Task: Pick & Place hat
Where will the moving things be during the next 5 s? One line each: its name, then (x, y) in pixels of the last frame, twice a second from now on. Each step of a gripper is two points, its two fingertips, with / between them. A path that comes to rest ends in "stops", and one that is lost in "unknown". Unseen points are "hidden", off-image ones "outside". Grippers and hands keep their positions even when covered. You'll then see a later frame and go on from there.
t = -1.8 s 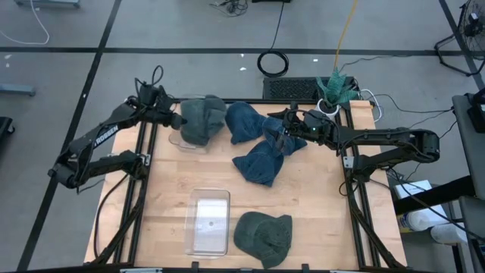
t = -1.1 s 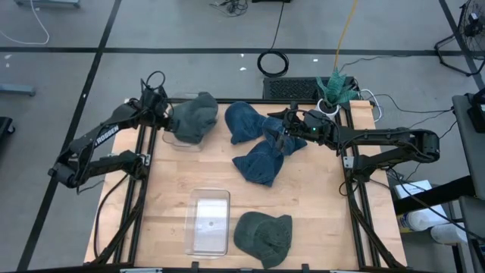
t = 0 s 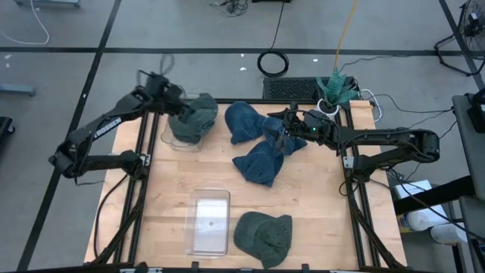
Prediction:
dark green baseball cap: (193, 119) (189, 120) (188, 121) (189, 121) (189, 122) (188, 122) (187, 122) (185, 122) stops
robot's left gripper: (191, 108)/(196, 112) (189, 122)/(190, 123) (191, 124)/(191, 124) (197, 113)/(198, 114) (207, 110)/(210, 116) (206, 113)/(212, 123) (201, 114)/(205, 120) (195, 108)/(195, 109) (175, 108)/(175, 108) (182, 121)/(182, 122) (180, 118)/(183, 120)

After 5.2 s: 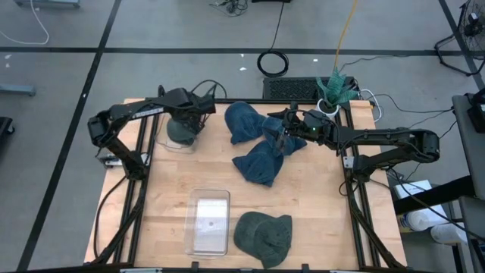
robot's left gripper: (178, 114)/(182, 118) (169, 107)/(178, 113) (175, 117)/(182, 122) (178, 130)/(183, 132) (180, 126)/(185, 128) (186, 113)/(190, 117) (189, 120)/(188, 127) (184, 117)/(185, 123) stops
robot's right gripper: (262, 126)/(267, 114) (262, 126)/(267, 114) (262, 126)/(267, 114) (262, 126)/(267, 114) (262, 126)/(267, 114) (263, 127)/(267, 115) (262, 130)/(266, 118) (261, 166)/(260, 152) (278, 214)/(276, 198) (294, 237)/(297, 226) (299, 226)/(302, 219)

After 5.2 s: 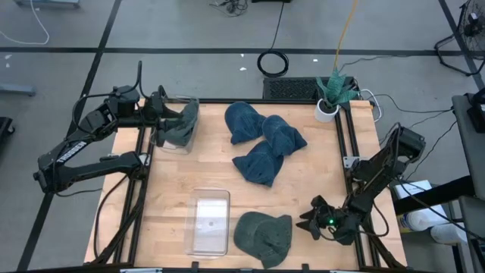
dark green baseball cap: (264, 237) (263, 237) (262, 237) (264, 240) (279, 223) (280, 152) (274, 124) (260, 120) (263, 145) (261, 144) (258, 143)
robot's left gripper: (184, 115)/(185, 121) (184, 115)/(185, 121) (184, 115)/(185, 121) (184, 115)/(185, 121) (184, 115)/(185, 121) (184, 115)/(185, 121) (184, 115)/(185, 121) (184, 115)/(185, 121) (184, 115)/(185, 121) (185, 112)/(186, 118) (219, 124)/(217, 131)
robot's right gripper: (297, 226)/(300, 219) (287, 238)/(288, 230) (283, 241)/(282, 231) (281, 241)/(281, 241) (293, 226)/(293, 226) (290, 169)/(290, 169) (281, 114)/(281, 114) (265, 109)/(265, 109) (271, 132)/(271, 132) stops

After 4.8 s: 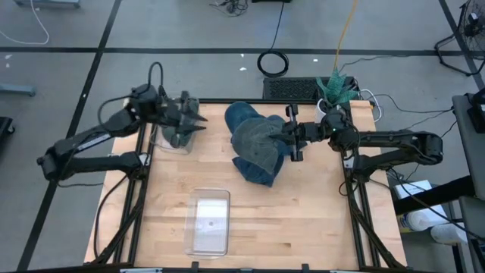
dark green baseball cap: (257, 143) (258, 143) (258, 144) (258, 145) (262, 145) (262, 143) (262, 140) (262, 138) (262, 137) (260, 134) (260, 133)
robot's left gripper: (208, 121)/(206, 128) (229, 124)/(228, 130) (233, 119)/(234, 124) (234, 123)/(235, 128) (237, 135)/(236, 140) (237, 131)/(237, 140) (242, 139)/(241, 148) (244, 138)/(244, 145) (244, 135)/(244, 142) (245, 128)/(243, 137) (245, 132)/(242, 140)
robot's right gripper: (269, 134)/(269, 134) (269, 134)/(269, 134) (269, 134)/(269, 134) (271, 139)/(271, 139) (271, 134)/(271, 134) (272, 131)/(272, 131) (264, 130)/(264, 130) (260, 126)/(260, 126) (261, 127)/(261, 127) (262, 120)/(262, 120) (255, 118)/(255, 118)

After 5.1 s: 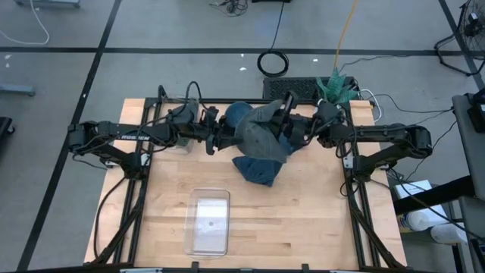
dark green baseball cap: (260, 133) (258, 129) (257, 126) (250, 122) (238, 115) (229, 109) (226, 108) (227, 112) (231, 112) (233, 116) (238, 118)
robot's left gripper: (245, 133)/(242, 141) (245, 130)/(241, 138) (244, 135)/(242, 139) (239, 135)/(238, 135) (225, 124)/(225, 124) (218, 119)/(218, 119) (212, 122)/(212, 122) (214, 128)/(214, 129) (220, 128)/(220, 129) stops
robot's right gripper: (255, 115)/(255, 115) (260, 107)/(260, 107) (257, 108)/(257, 108) (252, 110)/(253, 109) (248, 127)/(251, 113) (249, 122)/(255, 104) (259, 110)/(268, 95) (255, 103)/(255, 102) (243, 108)/(243, 108) (254, 125)/(254, 125) (270, 132)/(270, 132)

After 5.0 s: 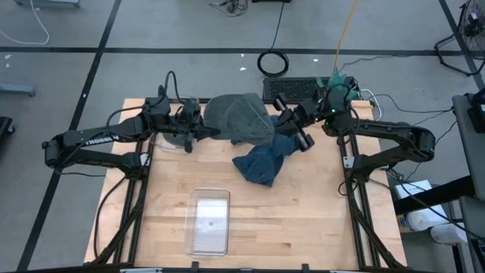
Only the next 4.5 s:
dark green baseball cap: (238, 118) (230, 111) (206, 98) (182, 111) (179, 112) (175, 114) (173, 115) (174, 113) (177, 115) (179, 118)
robot's left gripper: (220, 129)/(220, 130) (213, 123)/(213, 124) (192, 112)/(193, 112) (169, 119)/(169, 119) (158, 115)/(158, 115) (159, 118)/(160, 118) (159, 120)/(159, 120) (160, 119)/(160, 119) (162, 125)/(162, 125) (170, 120)/(171, 120)
robot's right gripper: (270, 132)/(270, 132) (264, 131)/(264, 131) (261, 126)/(261, 126) (259, 126)/(259, 126) stops

